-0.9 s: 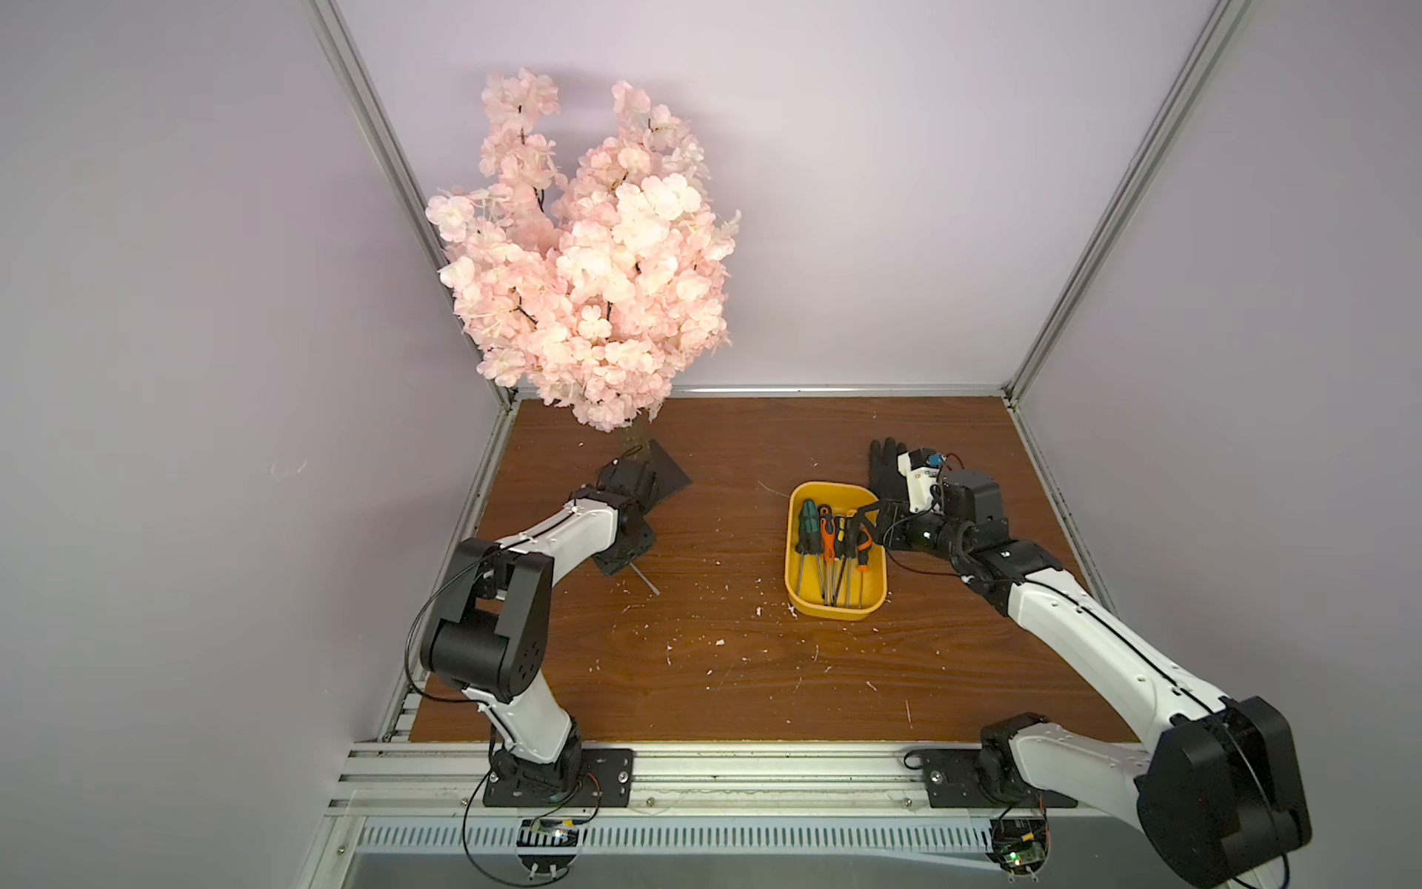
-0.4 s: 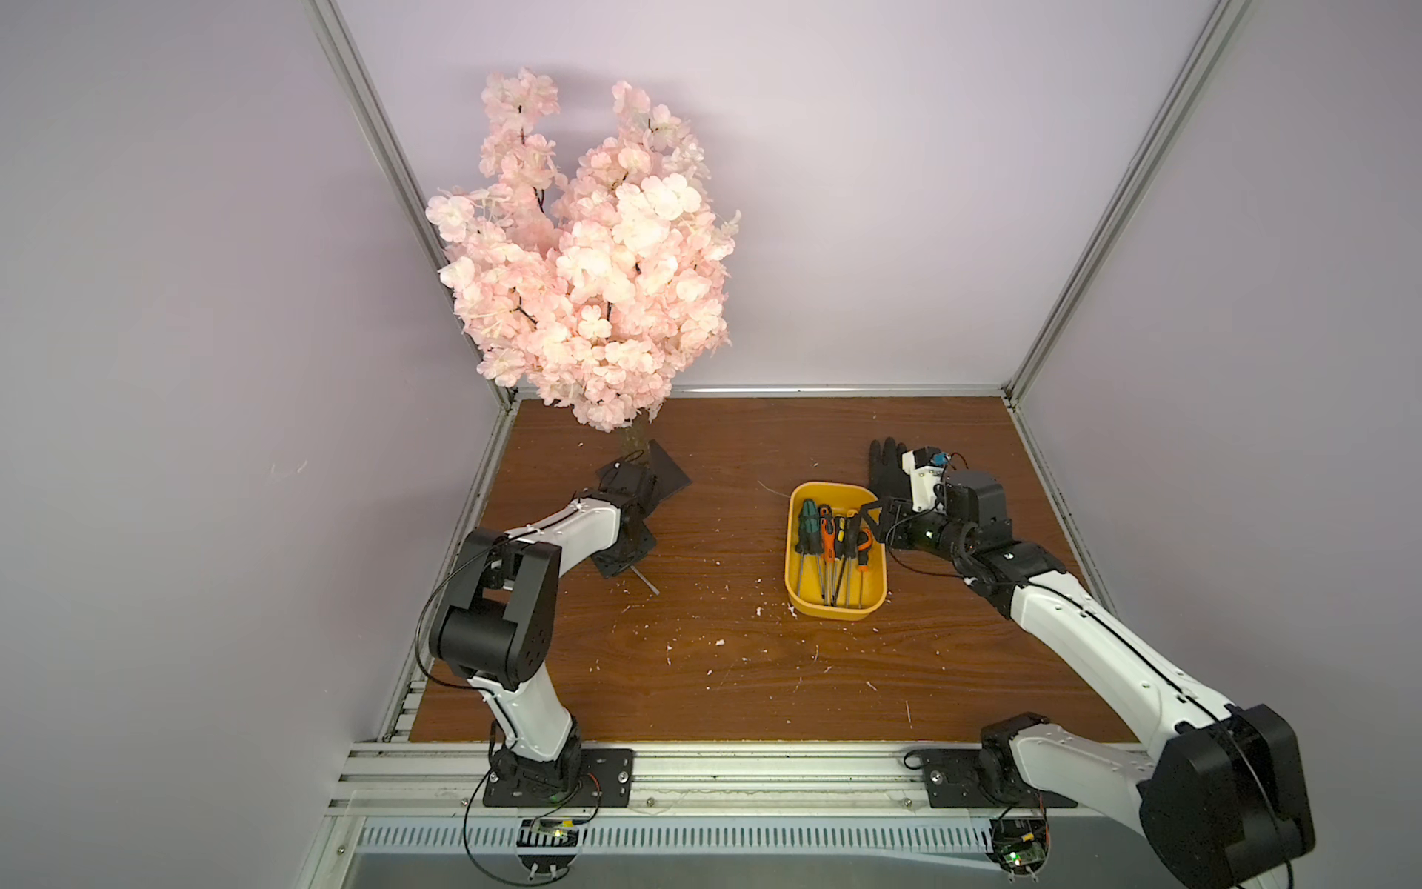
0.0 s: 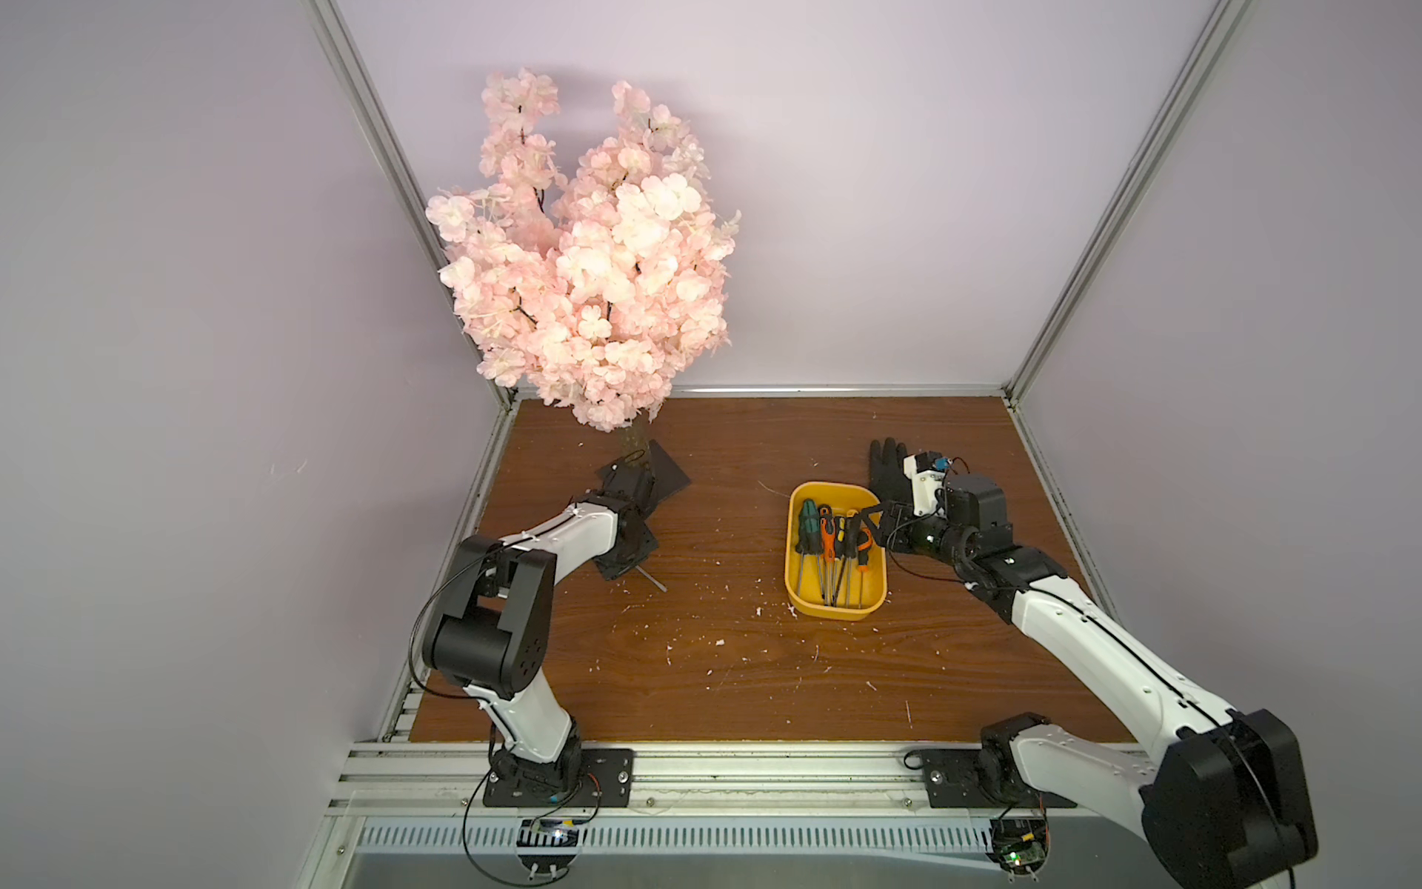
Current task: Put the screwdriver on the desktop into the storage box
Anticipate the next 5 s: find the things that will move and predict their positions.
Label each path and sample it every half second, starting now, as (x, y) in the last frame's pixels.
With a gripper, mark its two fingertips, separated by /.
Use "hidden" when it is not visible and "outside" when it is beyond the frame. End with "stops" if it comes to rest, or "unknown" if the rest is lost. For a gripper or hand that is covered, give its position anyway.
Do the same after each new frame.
yellow-handled screwdriver: (633, 565) (705, 549) (760, 525) (795, 526) (813, 531) (826, 537) (837, 551) stops
robot's left gripper: (627, 561)/(631, 557) (708, 549)/(714, 547) (765, 520)/(770, 519) (796, 523)/(800, 523) (816, 529)/(820, 530) (801, 525)/(815, 529) (775, 530)/(791, 534) (769, 532)/(786, 536) (729, 518)/(766, 520) (602, 508)/(655, 494) (523, 547)/(579, 528)
robot's right gripper: (864, 511)/(884, 514) (845, 506)/(863, 508) (829, 503)/(844, 505) (817, 501)/(829, 504) (810, 496)/(814, 497) (817, 498)/(821, 499) (836, 508)/(842, 509) (839, 517)/(851, 519) (833, 498)/(875, 502) (898, 477)/(950, 484) (968, 526)/(1029, 543)

